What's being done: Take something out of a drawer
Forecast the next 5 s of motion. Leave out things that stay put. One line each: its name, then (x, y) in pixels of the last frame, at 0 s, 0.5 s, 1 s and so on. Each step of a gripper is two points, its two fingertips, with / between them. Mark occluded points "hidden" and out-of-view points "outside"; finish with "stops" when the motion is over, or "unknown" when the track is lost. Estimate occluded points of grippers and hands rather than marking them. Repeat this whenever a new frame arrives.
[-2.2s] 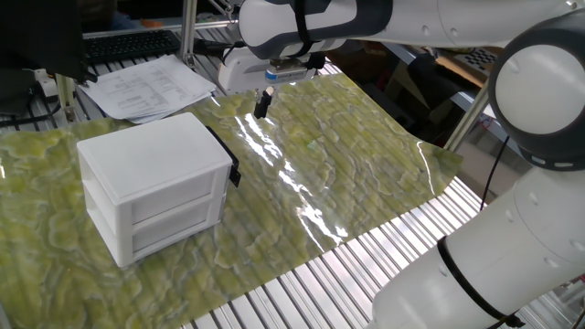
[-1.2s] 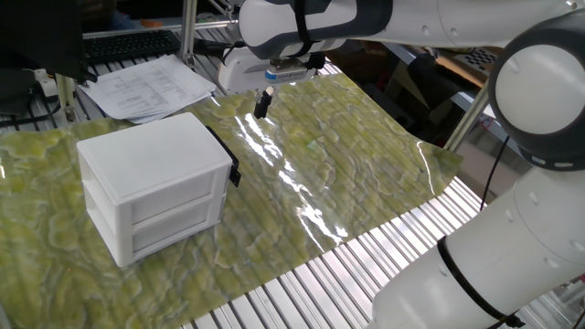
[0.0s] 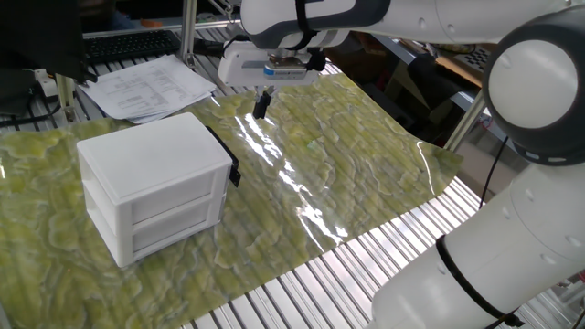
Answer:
gripper: (258, 117)/(258, 117) (258, 116)/(258, 116) (257, 116)/(257, 116) (257, 116)/(257, 116) (259, 116)/(259, 116) (259, 116)/(259, 116) (259, 116)/(259, 116) (257, 118)/(257, 118) (244, 123)/(244, 123) (233, 127)/(233, 127) (225, 130)/(225, 130)

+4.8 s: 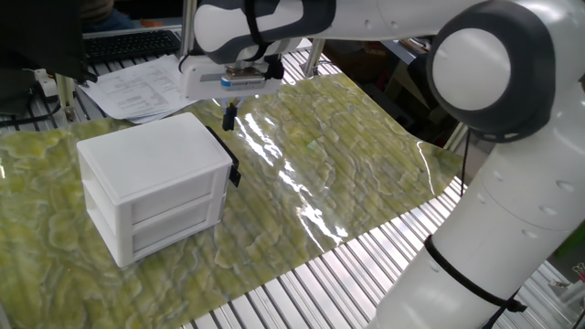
gripper: (228, 129)/(228, 129) (225, 130)/(225, 130) (225, 130)/(225, 130) (225, 130)/(225, 130) (243, 127)/(208, 133) (247, 124)/(213, 130) (246, 125)/(213, 132) (246, 129)/(213, 136) (245, 131)/(212, 139) (246, 133)/(213, 141) (247, 138)/(215, 147)

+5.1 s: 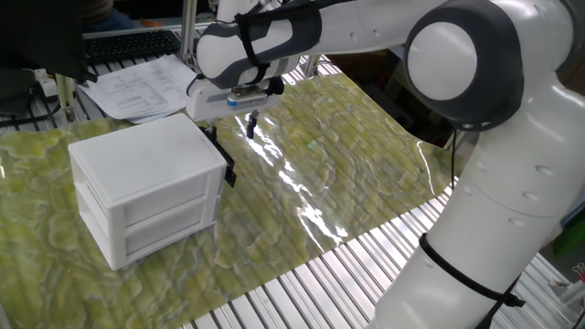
white drawer with black handle: (157, 172) (161, 171) (163, 170) (165, 169) (168, 168) (174, 166) (178, 163) (181, 162) (184, 160) (188, 159) (191, 157)
wooden block: hidden hidden hidden hidden hidden hidden (209, 153) (212, 152) (214, 150) (217, 149) (220, 147)
gripper: (247, 138)/(215, 146) (249, 137)/(218, 146) (254, 135)/(222, 145) (254, 135)/(223, 145) (258, 134)/(226, 144) (264, 132)/(232, 143) (266, 129)/(236, 141) (268, 127)/(238, 138) (271, 124)/(241, 136) (273, 122)/(244, 134) (275, 119)/(246, 132)

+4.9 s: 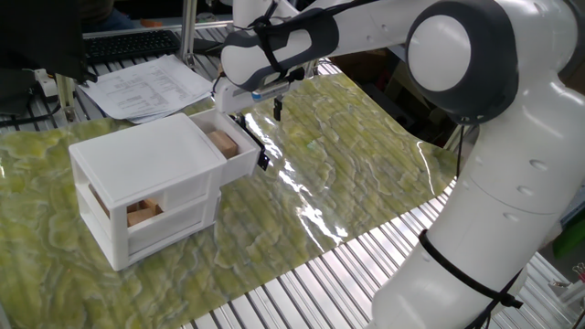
gripper: (274, 120)/(245, 132) (276, 119)/(246, 131) (274, 115)/(244, 127) (277, 112)/(245, 121) (278, 112)/(244, 118) (275, 114)/(238, 116) (269, 123)/(231, 119) (267, 129)/(229, 122) (263, 133)/(226, 124) (253, 140)/(218, 127) (250, 143)/(216, 129)

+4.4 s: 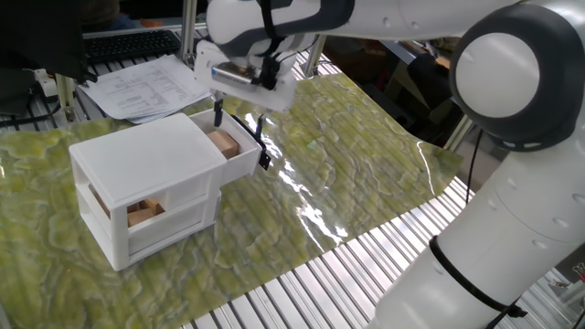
gripper: (255, 139)/(220, 126) (252, 142)/(217, 129) (244, 147)/(212, 130) (236, 150)/(207, 132) (233, 152)/(205, 133) (230, 152)/(203, 132) stops

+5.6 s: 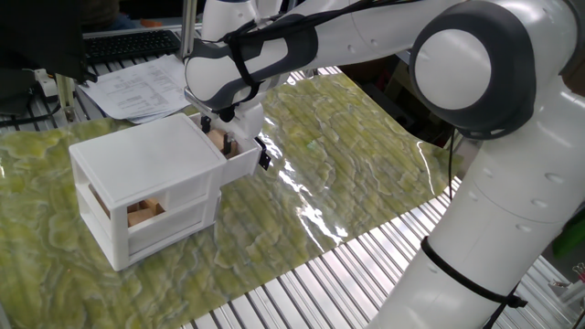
wooden block: (218, 145) (220, 144) (224, 141) (226, 138) (229, 136) (230, 127) (237, 118) (245, 108) (252, 101) (259, 98) (262, 97)
gripper: (226, 152)/(206, 136) (226, 151)/(209, 138) (232, 145)/(214, 132) (232, 145)/(213, 133) (240, 136)/(219, 126) (245, 125)/(222, 116) (252, 115)/(227, 108) (257, 106)/(232, 102) (263, 99)/(238, 98) (270, 91)/(248, 93) (272, 90)/(251, 94)

